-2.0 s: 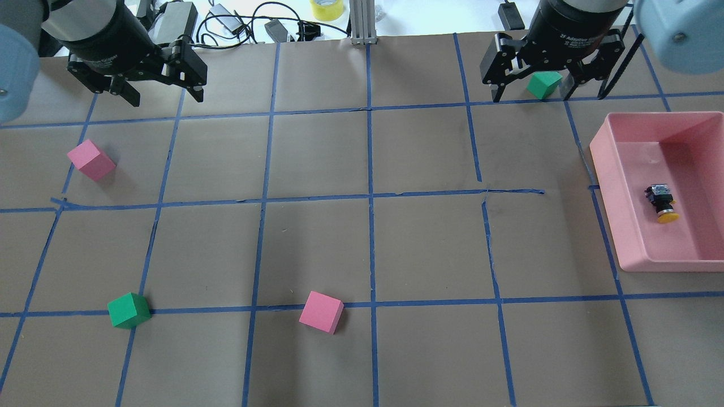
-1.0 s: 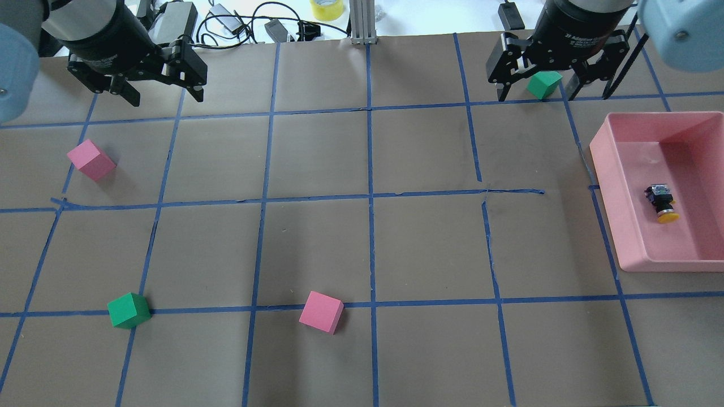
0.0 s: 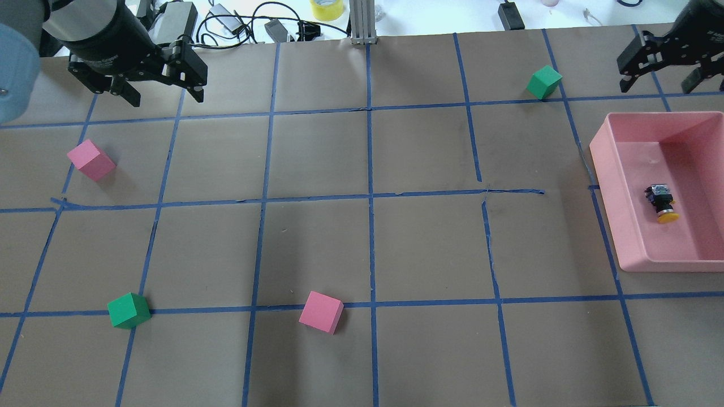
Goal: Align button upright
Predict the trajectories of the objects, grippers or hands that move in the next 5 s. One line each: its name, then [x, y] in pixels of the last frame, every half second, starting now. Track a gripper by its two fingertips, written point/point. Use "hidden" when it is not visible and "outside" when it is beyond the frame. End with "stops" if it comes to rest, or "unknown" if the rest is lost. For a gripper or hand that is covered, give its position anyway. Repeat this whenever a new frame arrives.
robot's right gripper: [624, 87]/[682, 88] [659, 105]/[713, 106] [661, 129]/[710, 129] [658, 136]/[705, 135] [650, 146]/[696, 143] [641, 161]/[684, 159] [639, 169]/[682, 167] [640, 172]/[682, 171] [639, 178]/[681, 176] [638, 186]/[681, 184] [638, 189]/[680, 188]

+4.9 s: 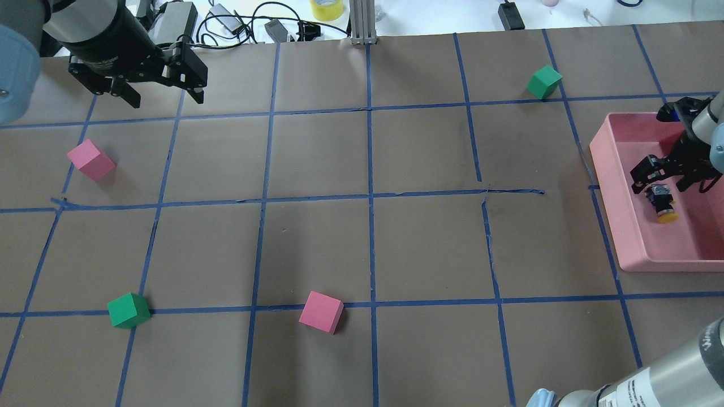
yellow-capped black push button: [662, 202] [662, 202] [662, 202] [662, 202] [662, 203] [661, 203] [677, 188] [659, 166] [602, 140] [547, 115] [457, 135]
robot's right gripper: [637, 189]/[680, 187] [642, 191]/[684, 189] [639, 191]/[681, 189] [636, 191]/[677, 189] [635, 193]/[673, 191] [643, 195]/[662, 194] [652, 185]/[671, 183] [671, 148]/[691, 146] [619, 106]/[640, 103] [518, 105]/[538, 104] [416, 128]/[435, 130]

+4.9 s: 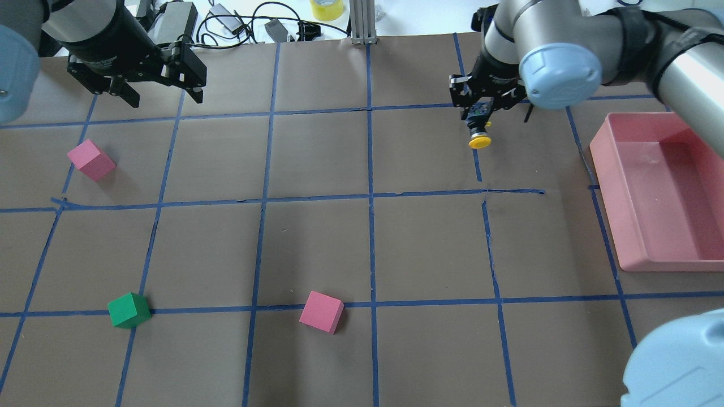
yellow-capped black push button: [478, 128] [385, 158] [362, 176] [362, 180] [363, 183] [363, 186] stops
robot's left gripper: [140, 102]/[199, 98] [140, 102]/[198, 98] [140, 102]/[198, 98] [140, 102]/[198, 97] [140, 102]/[199, 97] [140, 101]/[199, 97] [142, 102]/[200, 98] [142, 103]/[200, 99] [141, 103]/[199, 99] [143, 105]/[201, 101] [167, 113]/[221, 107]
robot's right gripper: [437, 123]/[456, 124] [372, 146]/[390, 148] [352, 166]/[369, 167] [351, 170]/[368, 171] [352, 174]/[369, 175] [353, 178]/[370, 178] [353, 180]/[370, 181] [350, 180]/[373, 181] [345, 168]/[377, 169] [369, 139]/[413, 139] [455, 121]/[507, 119]

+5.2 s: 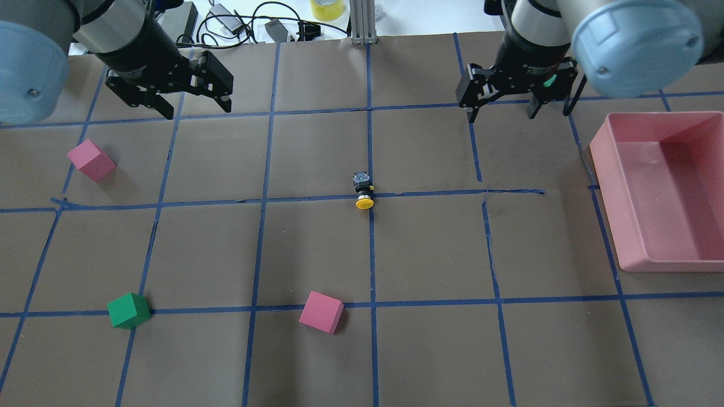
yellow-capped black push button: [363, 190] [363, 190] [363, 190] [363, 190] [363, 190] [363, 190] hidden hidden hidden [352, 151] [362, 159]
robot's left gripper: [175, 115]/[228, 108] [184, 123]/[235, 114] [216, 150]/[264, 138] [253, 160]/[295, 147] [296, 171]/[336, 158] [336, 182]/[372, 172] [345, 195]/[379, 189] [351, 195]/[373, 193] [356, 184]/[371, 182] [344, 157]/[358, 152] [357, 167]/[368, 155]
robot's right gripper: [475, 117]/[531, 114] [498, 103]/[561, 97] stops

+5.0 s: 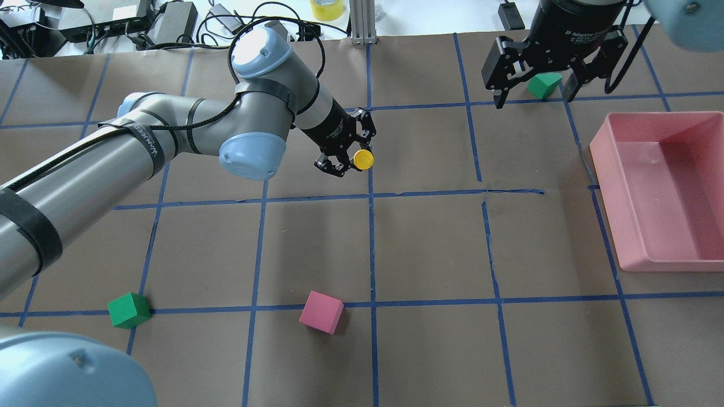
yellow-capped black push button: [362, 159] [366, 170] [369, 178] stops
robot's left gripper: [358, 167]/[368, 155] [368, 177]/[374, 163] [372, 188]/[377, 175] [367, 190]/[376, 167] [341, 162]/[359, 123] [284, 109]/[319, 68] [203, 92]/[258, 73] [146, 88]/[206, 87] [146, 91]/[205, 88] [147, 99]/[206, 96] [144, 103]/[203, 100]

